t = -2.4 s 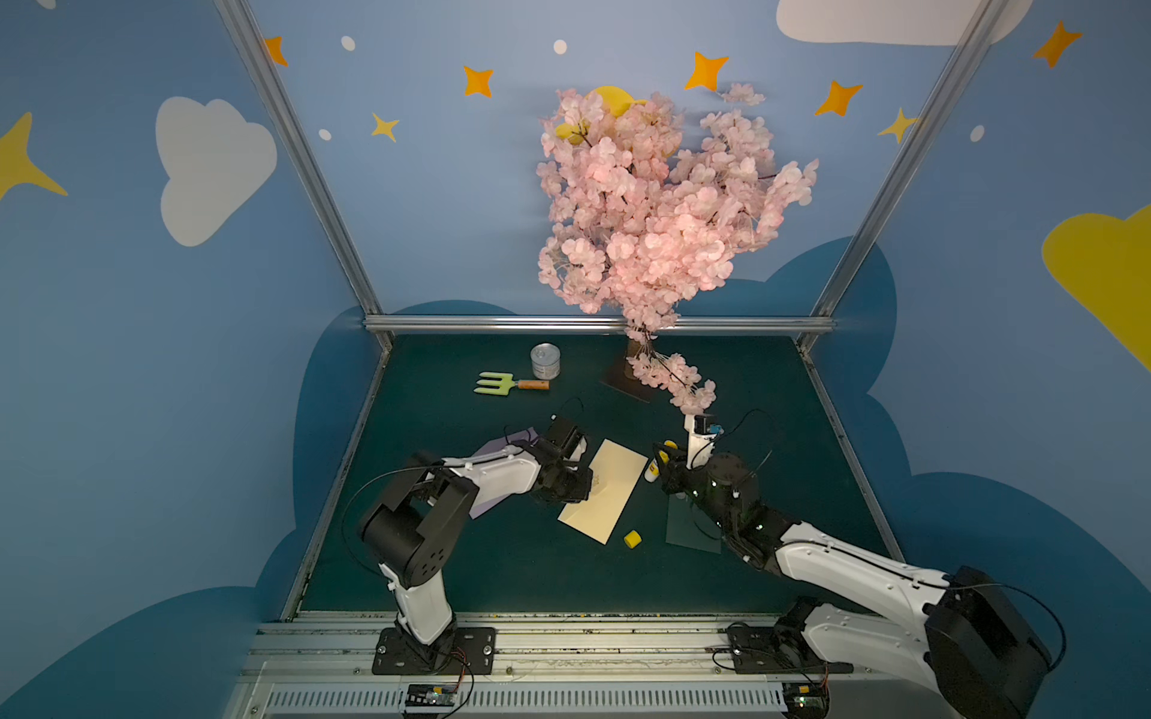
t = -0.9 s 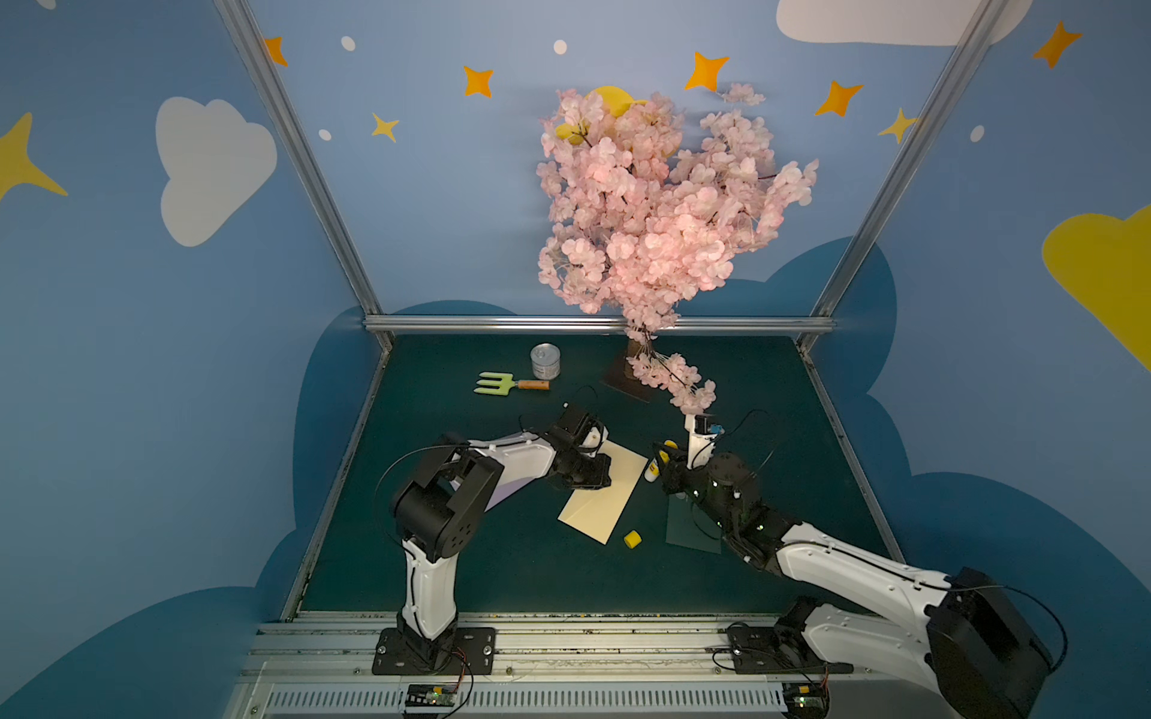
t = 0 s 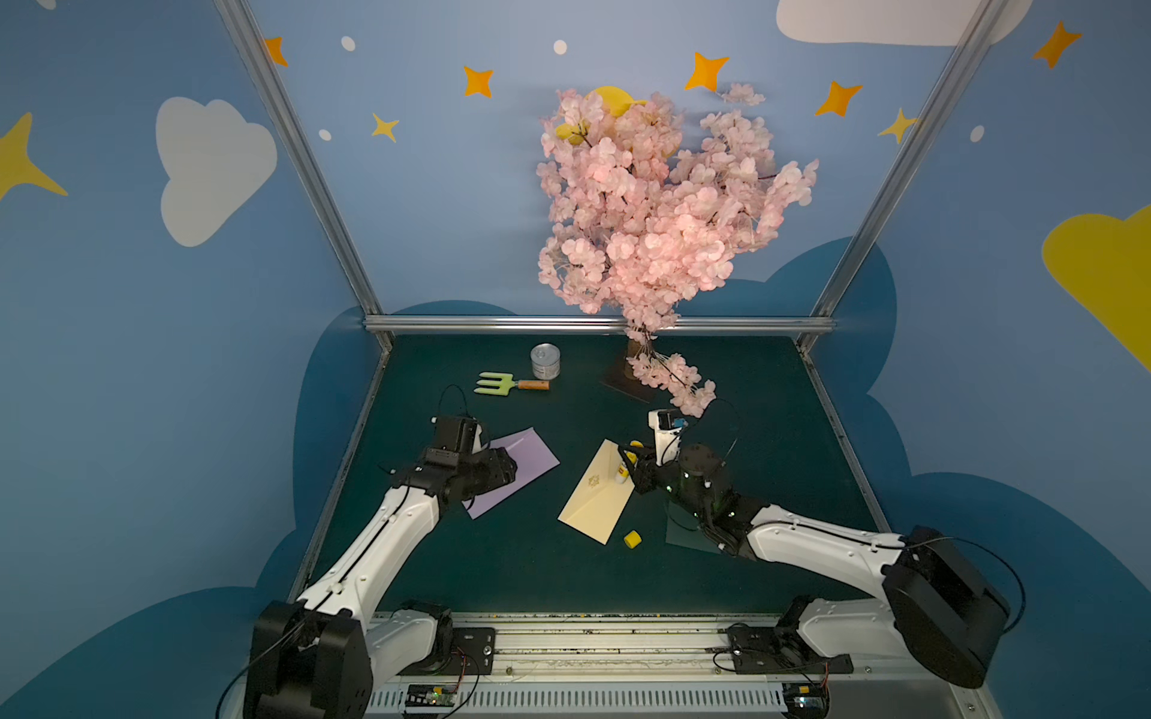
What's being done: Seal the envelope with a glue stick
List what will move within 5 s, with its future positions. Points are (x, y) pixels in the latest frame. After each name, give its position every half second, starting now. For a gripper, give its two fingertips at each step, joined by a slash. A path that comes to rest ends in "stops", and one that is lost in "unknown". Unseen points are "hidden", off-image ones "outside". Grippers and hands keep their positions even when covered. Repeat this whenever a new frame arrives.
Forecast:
yellow glue stick: (629, 460) (601, 457) (599, 455) (606, 463) (592, 462) (551, 459) (530, 463) (521, 468) (517, 479) (517, 465) (514, 478)
purple envelope: (504, 473) (504, 473) (504, 473) (504, 473) (508, 475) (518, 482) (518, 492) stops
left gripper: (513, 478)/(516, 466) (478, 473)/(478, 458) (487, 449)/(487, 437) (497, 447)/(499, 438) (496, 460)/(500, 453) (496, 474)/(500, 468) (496, 484)/(500, 478) stops
right gripper: (631, 469)/(622, 449) (606, 464)/(597, 446) (606, 460)/(597, 442) (611, 466)/(602, 448) (596, 467)/(586, 448) (552, 466)/(541, 448) (530, 468)/(519, 453) (521, 474)/(511, 459) (517, 486)/(506, 473) (517, 471)/(508, 457) (514, 484)/(505, 471)

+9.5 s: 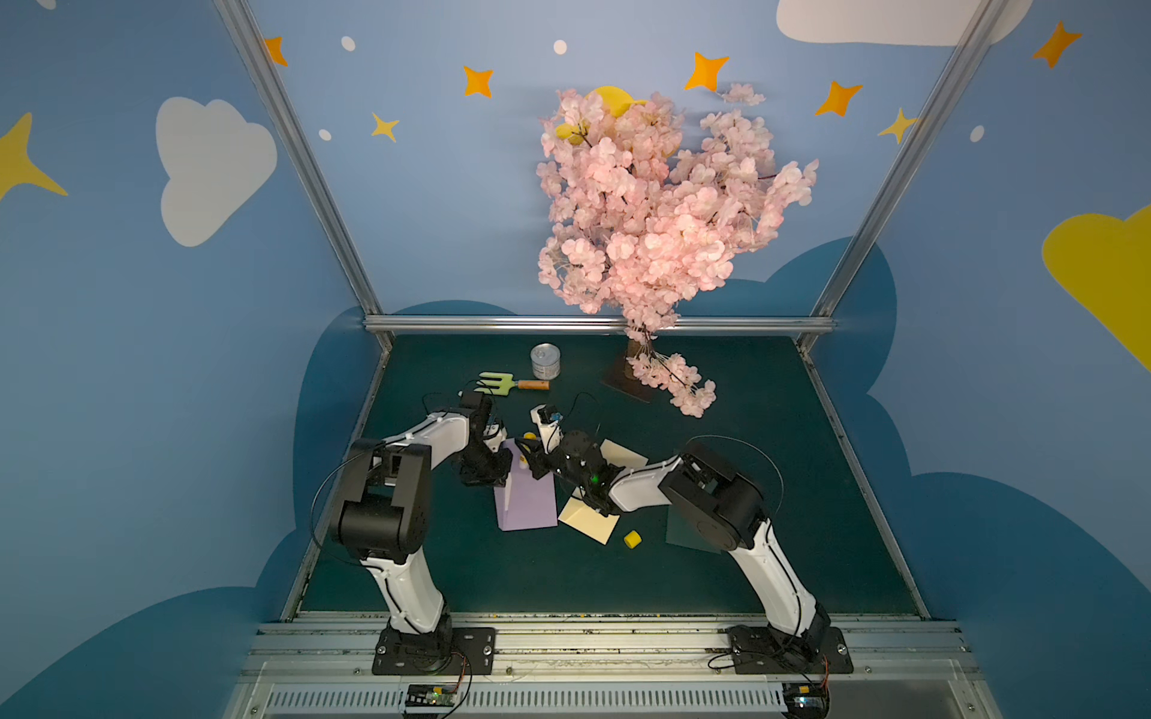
yellow glue stick: (527, 451) (522, 459) (523, 466) (525, 473) (534, 463) (551, 448) (568, 439) (577, 436) (583, 436) stops
purple envelope: (525, 484) (527, 481) (527, 481) (527, 482) (529, 482) (529, 482) (522, 475) (506, 468) stops
left gripper: (504, 485)/(507, 480) (504, 484)/(507, 478) (505, 483)/(509, 477) (507, 482)/(510, 477) (507, 482)/(510, 476) (506, 482)/(509, 476) (506, 469)/(509, 463) (492, 453)/(494, 445) (482, 457)/(484, 450) (482, 464)/(484, 459) (496, 467)/(500, 461)
right gripper: (529, 455)/(518, 440) (526, 464)/(515, 449) (525, 471)/(514, 456) (525, 477)/(514, 462) (537, 465)/(528, 450) (556, 449)/(547, 432) (573, 438)/(567, 421) (584, 437)/(578, 420) (590, 437)/(584, 419) stops

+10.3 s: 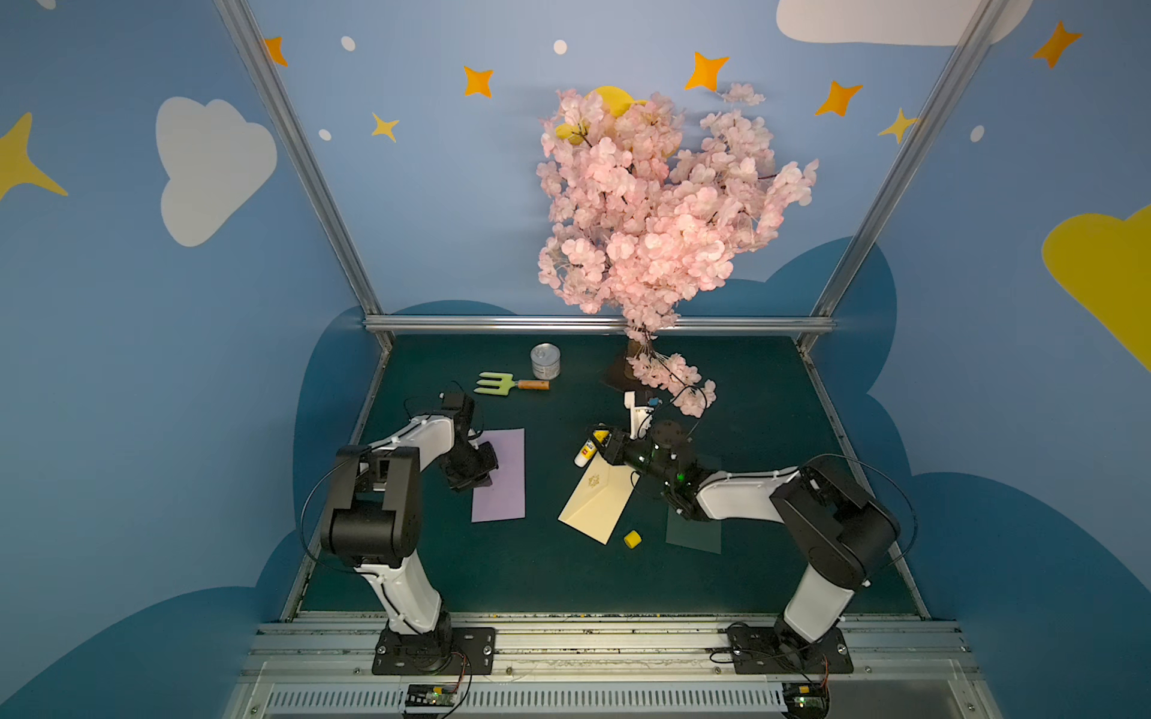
left gripper: (487, 485)/(491, 480) (509, 457)/(507, 447) (546, 448)/(542, 435) (585, 461)/(583, 448) (591, 463)/(588, 452) (597, 466)/(593, 457) (600, 464)/(594, 454) stops
right gripper: (599, 448)/(593, 430) (597, 446)/(592, 430) (594, 444)/(591, 429) (592, 441)/(590, 427) (592, 438)/(591, 426) (592, 435)/(592, 424) (594, 433)/(595, 422) (595, 432)/(597, 422) stops

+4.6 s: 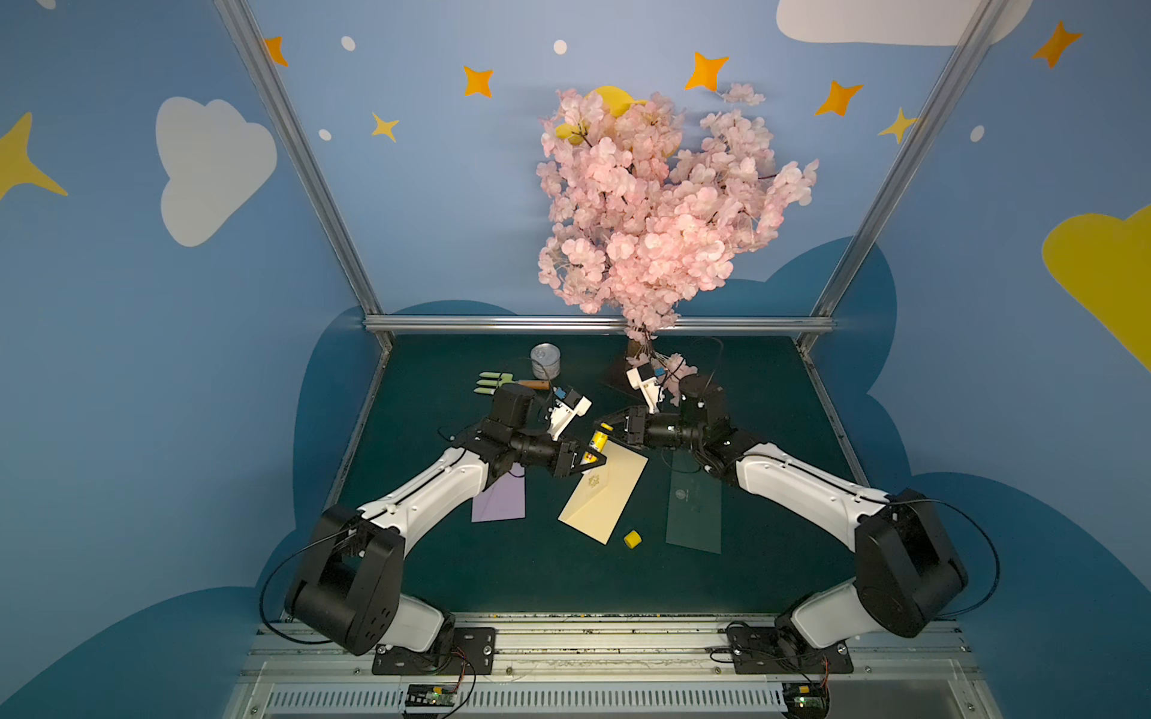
yellow glue stick: (595, 448) (595, 443) (589, 434) (584, 440) (581, 444) (580, 442) (579, 436) stops
left gripper: (606, 464)/(601, 455) (606, 459)/(602, 449) (597, 450)/(594, 440) (588, 458)/(586, 447) (586, 460)/(583, 449) (587, 457)/(583, 447) (588, 449)/(584, 440) stops
right gripper: (599, 431)/(601, 421) (597, 422)/(601, 415) (599, 411)/(599, 403) (592, 418)/(592, 407) (586, 423)/(586, 412) (584, 421)/(584, 411) (583, 413)/(584, 404) (584, 406)/(586, 398) (579, 402)/(581, 393) (575, 413)/(577, 404) (578, 412)/(580, 403)

